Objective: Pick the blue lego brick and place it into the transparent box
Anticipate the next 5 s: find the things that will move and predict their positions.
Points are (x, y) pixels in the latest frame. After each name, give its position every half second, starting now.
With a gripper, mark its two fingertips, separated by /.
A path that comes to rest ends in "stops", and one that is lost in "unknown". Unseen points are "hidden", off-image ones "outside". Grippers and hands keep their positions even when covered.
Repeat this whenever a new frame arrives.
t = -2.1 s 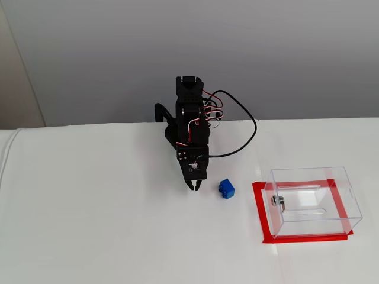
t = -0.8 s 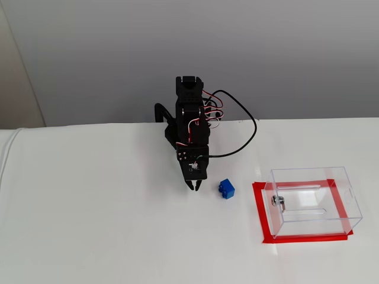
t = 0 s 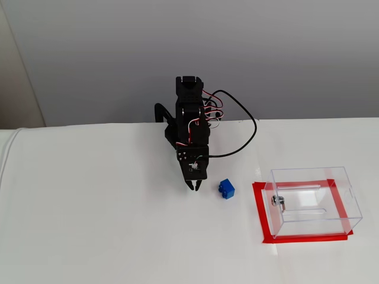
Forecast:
gripper: (195, 188)/(195, 188) (195, 188)/(195, 188) (193, 188)/(193, 188) (173, 186)/(172, 186) (155, 185)/(155, 185) (159, 174)/(159, 174) (163, 169)/(163, 169) (184, 178)/(184, 178) (204, 167)/(204, 167) (213, 168)/(213, 168) (215, 169)/(212, 170)

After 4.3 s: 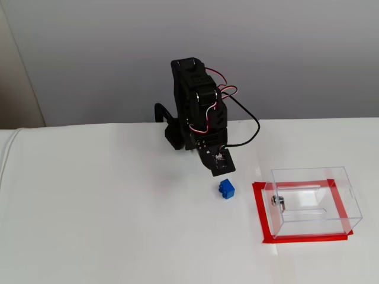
gripper: (211, 165)/(211, 166) (215, 170)/(215, 170) (216, 169)/(206, 174) (221, 172)/(212, 178) (225, 171)/(217, 178) (228, 175)/(220, 182) (229, 174)/(222, 181) (229, 177)/(221, 184) (227, 180)/(220, 187) stops

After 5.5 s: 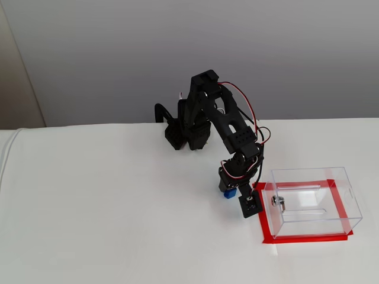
blue lego brick: (229, 189) (229, 189) (233, 189) (241, 186) (246, 176) (262, 165) (300, 167) (312, 179) (313, 192) (299, 206) (291, 215)
gripper: (229, 181)/(225, 185) (229, 181)/(225, 185) (231, 182)/(227, 186) (239, 180)/(235, 183) (244, 171)/(240, 174) (258, 162)/(254, 166) (293, 166)/(290, 170) (307, 181)/(306, 185) (310, 184)/(309, 189) (311, 184)/(308, 192) (310, 184)/(308, 192)

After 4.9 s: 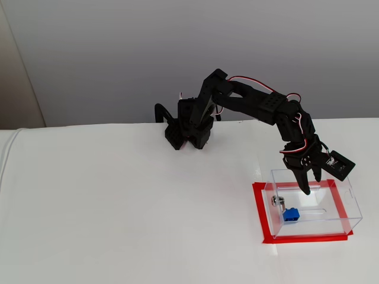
gripper: (311, 184)/(308, 192) (311, 182)/(311, 183) (306, 168)/(306, 168) (259, 158)/(259, 158) (219, 163)/(219, 163) (206, 172)/(206, 172) (202, 181)/(202, 181) (194, 186)/(194, 186) (194, 191)/(194, 191) stops

